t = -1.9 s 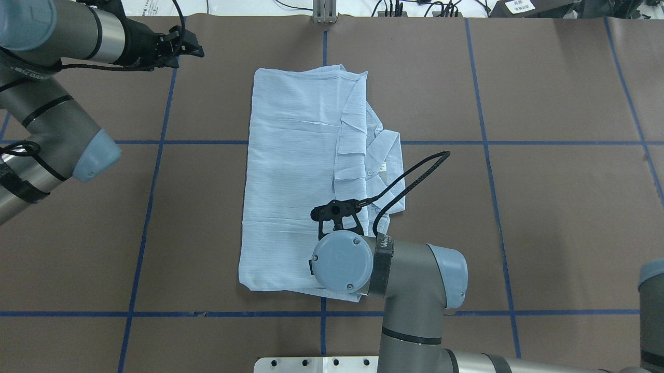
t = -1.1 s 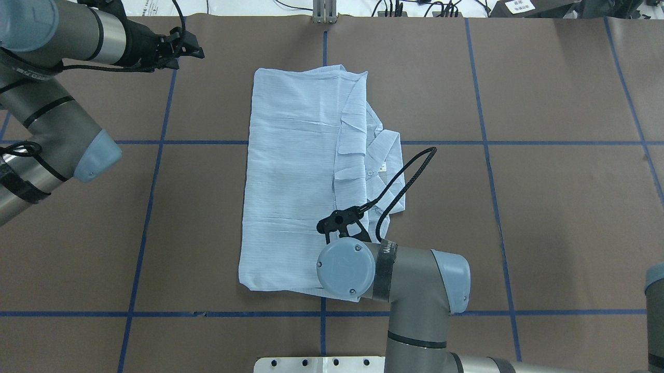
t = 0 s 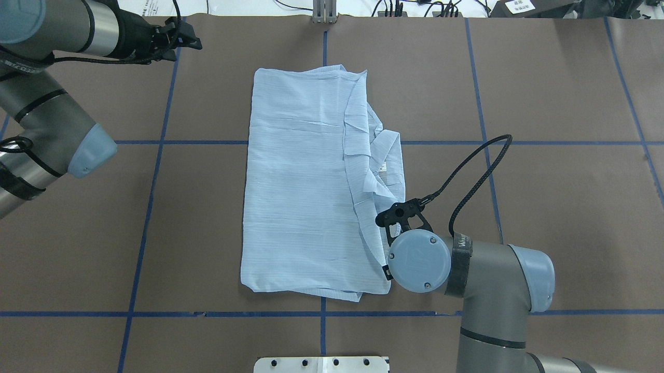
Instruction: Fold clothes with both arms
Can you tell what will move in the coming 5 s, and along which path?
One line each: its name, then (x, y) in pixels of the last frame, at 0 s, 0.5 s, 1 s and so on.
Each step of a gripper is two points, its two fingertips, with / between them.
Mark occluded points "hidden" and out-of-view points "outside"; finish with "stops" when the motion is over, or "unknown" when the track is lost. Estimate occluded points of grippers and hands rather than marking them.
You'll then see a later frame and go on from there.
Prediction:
robot's right gripper: (403, 267)/(441, 252) (399, 269)/(439, 258) (368, 250)/(407, 240) (365, 243)/(402, 231) (385, 232)/(422, 219) (434, 232)/(472, 217) (420, 233)/(461, 225) (370, 244)/(408, 264) (344, 244)/(363, 280) (340, 256)/(355, 294) (343, 269)/(358, 307)

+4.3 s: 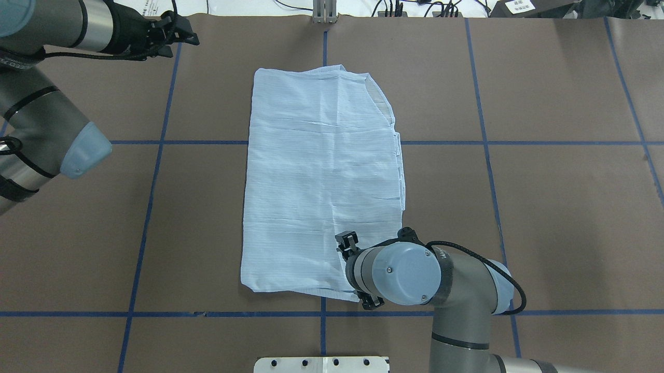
robot's left gripper: (172, 52)/(196, 40) (169, 53)/(194, 41) (169, 53)/(194, 41) (169, 53)/(194, 41) (171, 54)/(195, 41) (199, 124)/(220, 107) (219, 236)/(249, 211) (232, 282)/(261, 257) (249, 287)/(275, 265) (254, 295)/(278, 276) (259, 293)/(276, 280)
robot's right gripper: (341, 250)/(357, 288) (341, 264)/(357, 302) (344, 273)/(359, 310) (348, 286)/(353, 298) (353, 290)/(353, 290) (365, 288)/(365, 289) stops

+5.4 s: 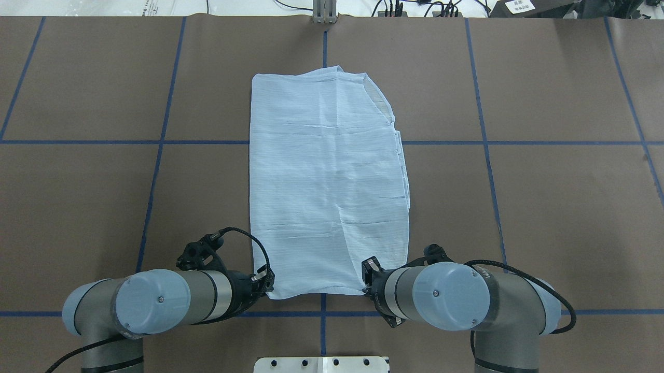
light blue shirt: (326, 185) (328, 187) (327, 171) (325, 153) (324, 139) (323, 131) stops
robot's left gripper: (264, 290)/(272, 284) (278, 290)/(278, 290) (271, 232)/(271, 232) (264, 164)/(264, 164) (265, 106)/(266, 105) (261, 82)/(261, 82) (251, 74)/(253, 73) (229, 67)/(252, 52) (171, 56)/(203, 48) (29, 37)/(64, 44) outside
robot's right gripper: (367, 291)/(367, 291) (366, 284)/(366, 285) (367, 235)/(367, 235) (368, 167)/(368, 168) (351, 105)/(351, 105) (345, 77)/(345, 78) (349, 77)/(351, 80) (349, 45)/(373, 67) (421, 42)/(453, 60) (558, 42)/(598, 52) outside

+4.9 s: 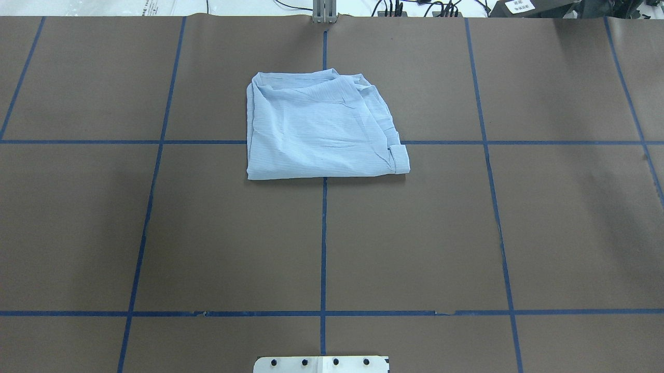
robot's right gripper: outside outside outside outside outside (663, 102)/outside outside outside outside (661, 105)/outside (658, 105)/outside

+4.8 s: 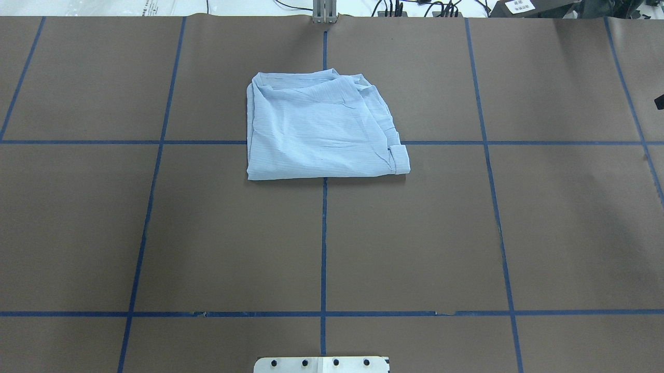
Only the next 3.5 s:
light blue shirt: (323, 127) (323, 127) (323, 127) (323, 127) (314, 136) (262, 189) (210, 242) (179, 274)
metal reacher grabber tool: hidden hidden hidden hidden (460, 265) (415, 265) (371, 264) (344, 264)
robot's right gripper: (659, 105)/outside (658, 105)/outside (660, 106)/outside outside outside stops

